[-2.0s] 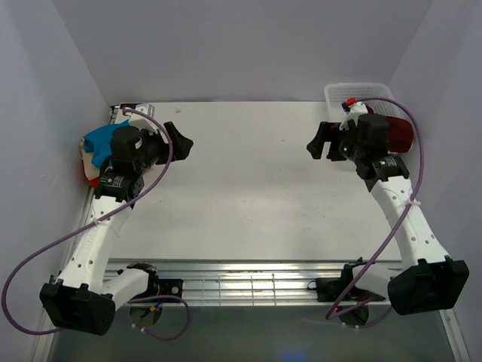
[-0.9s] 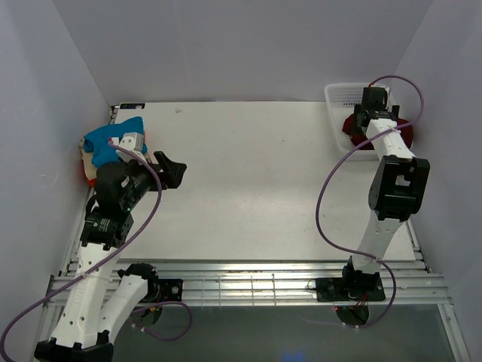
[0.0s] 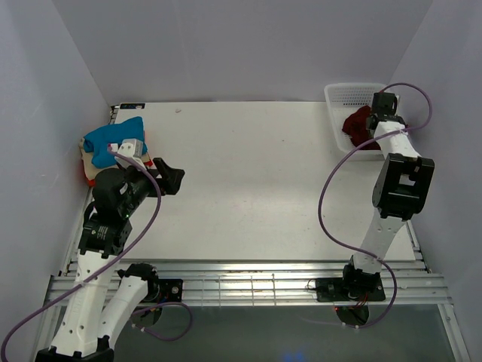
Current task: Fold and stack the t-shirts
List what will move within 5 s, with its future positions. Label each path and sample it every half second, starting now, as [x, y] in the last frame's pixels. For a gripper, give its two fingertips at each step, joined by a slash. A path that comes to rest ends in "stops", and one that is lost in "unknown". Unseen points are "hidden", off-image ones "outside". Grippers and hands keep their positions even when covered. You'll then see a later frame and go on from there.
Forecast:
dark red t-shirt: [371, 129] [328, 104] [262, 169] [219, 176] [204, 195] [243, 205] [267, 210] [272, 211] stops
robot's left gripper: [160, 170]/[183, 170] [164, 166]/[187, 165] [163, 167]/[185, 165] [161, 172]/[183, 168] [159, 174]/[181, 170] [167, 189]/[187, 184] [169, 206]/[185, 200] [169, 216]/[185, 210] [169, 219]/[185, 214] [170, 217]/[184, 213] [175, 213]/[182, 211]
robot's right gripper: [385, 141]/[385, 141] [315, 66]/[316, 66] [285, 132]/[286, 131] [213, 144]/[213, 144] [240, 146]/[240, 146] [303, 190]/[304, 190] [309, 197]/[327, 196] [308, 195]/[326, 195] [307, 196]/[324, 196] [303, 198]/[319, 198] [297, 204]/[313, 203]

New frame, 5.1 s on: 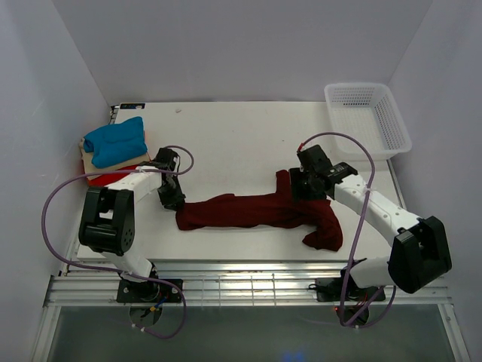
dark red t-shirt: [272, 210] [272, 210] [273, 210] [270, 187] [266, 149] [260, 143] [254, 162] [249, 181] [242, 192] [243, 198] [243, 198]
robot's left gripper: [177, 209]/[182, 207] [182, 202]/[185, 201] [183, 202]/[185, 201] [184, 201]/[184, 201] [173, 152]/[173, 152] [154, 117]/[154, 117] [120, 91]/[120, 91] [145, 103]/[145, 103] [142, 121]/[163, 114] [153, 116]/[176, 108] [192, 161]/[192, 161]
robot's right gripper: [294, 199]/[309, 197] [286, 183]/[300, 181] [287, 177]/[298, 175] [288, 179]/[288, 179] [304, 97]/[304, 97] [337, 90]/[337, 90] [404, 68]/[405, 67] [361, 76]/[361, 76] [305, 107]/[313, 106] [314, 121]/[322, 120] [317, 168]/[317, 168]

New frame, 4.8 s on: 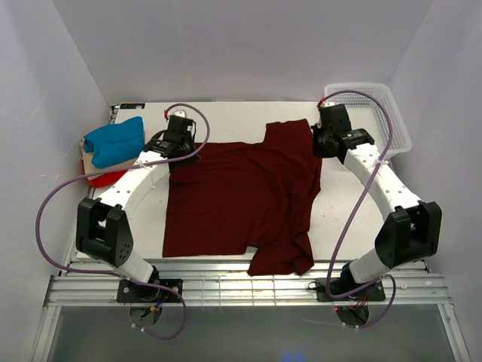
robot's left gripper: [191, 158]/[191, 158] [197, 176]/[197, 176] [199, 177]/[199, 177] [193, 170]/[193, 170] [191, 164]/[191, 164] [172, 130]/[189, 125] [167, 141]/[185, 136] [167, 137]/[185, 132] [167, 141]/[184, 136] [168, 138]/[184, 134] [176, 137]/[184, 135]
robot's right gripper: [317, 153]/[317, 153] [314, 191]/[314, 191] [314, 189]/[314, 189] [331, 182]/[331, 182] [329, 152]/[330, 152] [304, 135]/[311, 135] [294, 132]/[304, 133] [300, 126]/[311, 126] [300, 132]/[312, 132] [304, 132]/[306, 132] [304, 133]/[305, 133]

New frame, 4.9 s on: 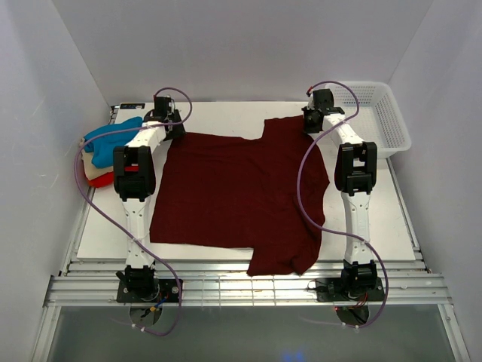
dark red t-shirt: [244, 194] [244, 194] [244, 195] [243, 198] [245, 208] [246, 214] [248, 215] [248, 215] [248, 214] [251, 205] [253, 196]
robot's left gripper: [175, 137]/[184, 134] [181, 135]/[181, 135] [178, 138]/[178, 138] [170, 138]/[170, 138] [169, 161]/[169, 161] [165, 176]/[165, 176] [151, 181]/[161, 178] [176, 162]/[176, 162] [186, 180]/[186, 180] [188, 172]/[188, 172] [188, 165]/[188, 165]
robot's right gripper: [304, 132]/[305, 132] [303, 134]/[303, 134] [306, 133]/[306, 133] [303, 149]/[303, 149] [305, 165]/[305, 165] [313, 196]/[313, 196] [309, 200]/[323, 199] [312, 194]/[312, 194] [314, 198]/[314, 198] [313, 182]/[313, 182] [310, 164]/[313, 163]

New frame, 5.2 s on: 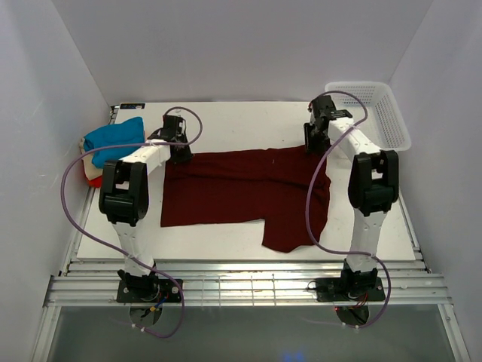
robot's left gripper: [189, 159]/[189, 159] [185, 156]/[189, 155] [182, 171]/[187, 169] [180, 175]/[185, 174] [180, 176]/[185, 175] [178, 182]/[181, 182] [173, 176]/[178, 175] [177, 170]/[183, 169] stops
robot's right gripper: [309, 154]/[316, 154] [313, 157]/[325, 157] [315, 173]/[327, 173] [315, 175]/[326, 174] [319, 173]/[319, 173] [320, 191]/[320, 191] [316, 206]/[324, 205] [303, 178]/[311, 177] [293, 173]/[300, 173] [294, 176]/[294, 176] [293, 179]/[293, 179]

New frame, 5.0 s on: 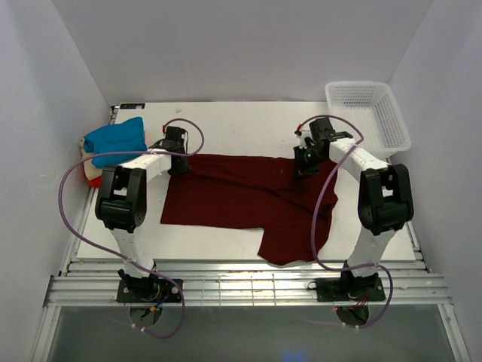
dark red t-shirt: [258, 201] [258, 204] [258, 208] [258, 208] [258, 208] [258, 208] [259, 205] [260, 199] [262, 193] stops
robot's left gripper: [178, 172]/[184, 171] [175, 167]/[181, 166] [177, 164]/[182, 163] [195, 153]/[195, 153] [201, 161]/[201, 161] [201, 161]/[201, 161] [194, 165]/[194, 165] [195, 159]/[195, 159] [187, 150]/[196, 149] [182, 160]/[187, 159] [178, 165]/[186, 164]
robot's right gripper: [293, 179]/[293, 179] [288, 218]/[288, 218] [280, 223]/[287, 221] [284, 198]/[284, 198] [302, 193]/[302, 193] [314, 185]/[314, 185] [316, 179]/[316, 179] [312, 161]/[312, 161] [300, 135]/[305, 135] [296, 165]/[301, 165] [299, 168]/[303, 167]

